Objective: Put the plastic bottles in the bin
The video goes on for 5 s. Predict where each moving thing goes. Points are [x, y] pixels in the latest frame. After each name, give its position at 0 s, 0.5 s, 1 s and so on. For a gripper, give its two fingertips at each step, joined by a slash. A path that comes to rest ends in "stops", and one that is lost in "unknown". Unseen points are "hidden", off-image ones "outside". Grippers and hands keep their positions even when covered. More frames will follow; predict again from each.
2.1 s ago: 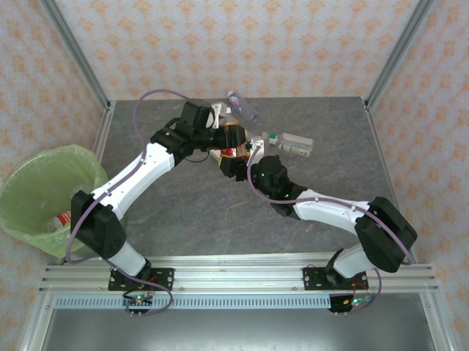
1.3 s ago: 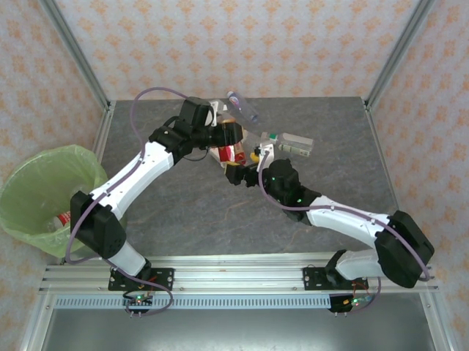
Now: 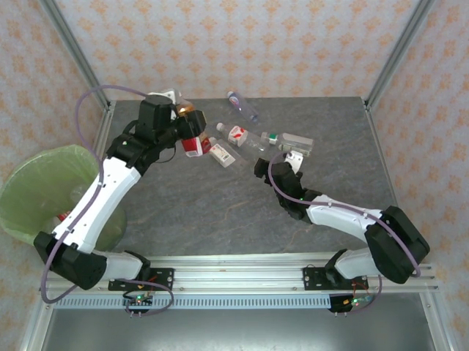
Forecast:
amber tea bottle with red label: [191, 129] [155, 124] [118, 133] [77, 151] hidden hidden hidden hidden hidden [81, 192] [81, 192]
robot's left gripper: [181, 121]/[200, 117] [140, 117]/[162, 111] [90, 129]/[115, 117] [48, 150]/[70, 132] [33, 171]/[52, 147] [50, 168]/[71, 139] [78, 141]/[98, 118] [120, 125]/[139, 111] [149, 122]/[170, 110] [166, 119]/[188, 108] [167, 117]/[189, 107]
robot's right gripper: [264, 160]/[287, 168] [265, 160]/[288, 168] [265, 159]/[288, 168] [263, 158]/[286, 167] [262, 157]/[285, 166] [260, 157]/[283, 165] [269, 155]/[293, 161] [281, 146]/[304, 143] [291, 151]/[309, 140] [296, 149]/[310, 135] [297, 159]/[308, 147]

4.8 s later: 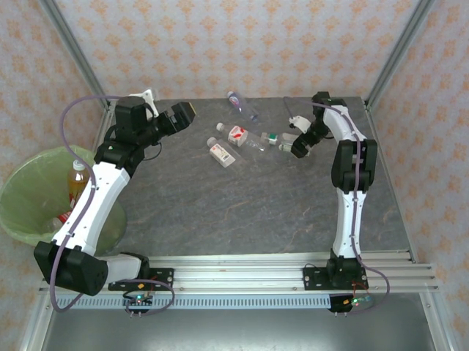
square clear bottle with green neck band: [289, 143] [288, 145] [291, 149] [291, 144] [269, 146] [252, 145] [239, 148] [232, 148] [229, 148] [224, 149] [214, 147]
robot's left gripper: [169, 119]/[190, 109] [167, 117]/[189, 107] [167, 118]/[190, 109] [166, 119]/[189, 111] [175, 124]/[197, 115] [193, 130]/[215, 122] [217, 127]/[238, 123] [218, 125]/[235, 122] [222, 122]/[232, 120] [218, 122]/[229, 120] [204, 117]/[215, 115]
robot's right gripper: [296, 154]/[309, 141] [296, 161]/[306, 150] [300, 169]/[308, 161] [299, 166]/[311, 159] [271, 165]/[283, 160] [250, 170]/[261, 164] [235, 174]/[246, 168] [229, 172]/[238, 166] [225, 174]/[235, 168] [224, 173]/[238, 164] [241, 163]/[264, 152]

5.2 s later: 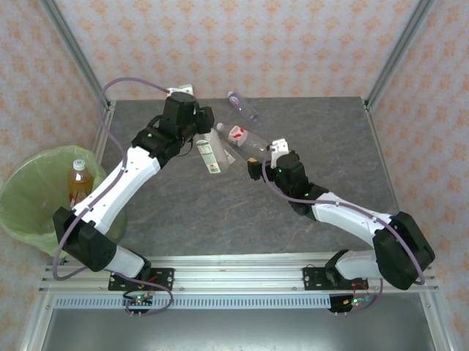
square clear bottle with green neck band: [210, 146] hidden hidden hidden hidden [31, 205] hidden hidden hidden [63, 192] [63, 192]
robot's left gripper: [196, 114]/[207, 112] [180, 106]/[193, 105] [117, 69]/[135, 68] [43, 81]/[61, 76] outside/[5, 125] outside outside/[3, 148] [42, 143]/[73, 119] [104, 125]/[134, 110] [177, 131]/[205, 122] [208, 151]/[232, 143]
robot's right gripper: [253, 159]/[278, 152] [267, 149]/[294, 149] [268, 148]/[295, 150] [269, 144]/[295, 147] [267, 144]/[293, 147] [268, 143]/[294, 146] [268, 144]/[294, 147] [269, 148]/[295, 151] [267, 149]/[293, 151] [274, 146]/[300, 152] [280, 155]/[305, 161]

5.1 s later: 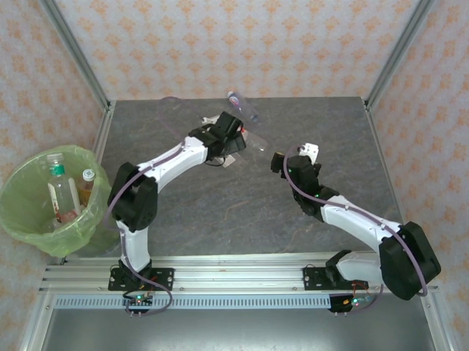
small clear bottle with white label: [226, 154] [226, 154] [221, 155] [216, 156] [210, 156] [209, 156] [208, 157] [213, 161] [200, 149] [185, 141] [133, 123]
robot's left gripper: [212, 151]/[236, 142] [216, 157]/[239, 151] [206, 169]/[230, 166] [199, 157]/[223, 157] [199, 150]/[222, 152] [204, 151]/[220, 153] [201, 153]/[217, 156] [204, 150]/[222, 152] [190, 135]/[210, 135] [172, 125]/[193, 125] [134, 111]/[159, 110]
robot's right gripper: [281, 155]/[306, 161] [284, 154]/[310, 161] [285, 155]/[310, 162] [284, 156]/[310, 163] [284, 156]/[310, 163] [284, 156]/[310, 163] [278, 156]/[303, 161] [262, 157]/[286, 156] [259, 158]/[282, 156] stops

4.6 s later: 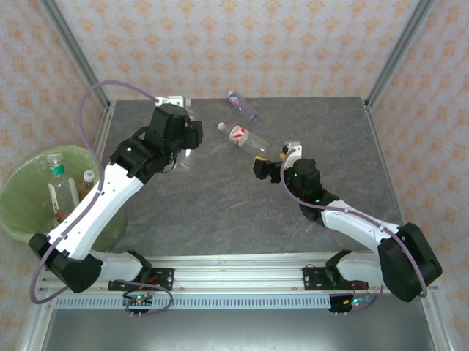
small clear bottle with white label: [185, 141] [124, 121] [65, 128] [28, 154] [14, 186] hidden hidden [45, 208] stops
robot's left gripper: [173, 126]/[195, 125] [137, 112]/[162, 111] [46, 130]/[71, 119] [15, 164]/[38, 148] [1, 196]/[19, 177] [2, 205]/[26, 174] [32, 182]/[58, 154] [96, 150]/[122, 132] [135, 135]/[160, 125] [140, 136]/[164, 126] [140, 137]/[164, 127]
robot's right gripper: [258, 158]/[280, 155] [257, 158]/[279, 155] [256, 157]/[278, 155] [252, 153]/[274, 151] [248, 147]/[270, 145] [247, 147]/[269, 145] [250, 147]/[273, 146] [250, 141]/[275, 139] [256, 146]/[277, 139] [254, 155]/[271, 143] [254, 156]/[266, 144]

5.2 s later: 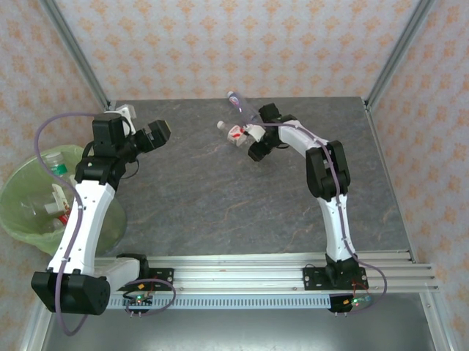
clear bottle with red and white label: [243, 138] [244, 139] [244, 136] [245, 135] [240, 140] [237, 141] [235, 142] [227, 145] [220, 147] [191, 144] [150, 129]
robot's left gripper: [140, 137]/[164, 127] [150, 137]/[172, 128] [170, 135]/[190, 126] [196, 123]/[215, 115] [211, 112]/[229, 106] [220, 117]/[232, 113] [220, 115]/[230, 111] [220, 113]/[227, 110] [207, 113]/[215, 111] [176, 105]/[186, 105] [132, 86]/[144, 85]
robot's right gripper: [253, 156]/[261, 148] [257, 157]/[265, 149] [254, 161]/[264, 154] [249, 164]/[260, 158] [246, 168]/[256, 161] [243, 170]/[253, 162] [242, 171]/[252, 163] [238, 171]/[255, 160] [254, 151]/[280, 145] [269, 147]/[296, 149] [269, 148]/[295, 150]

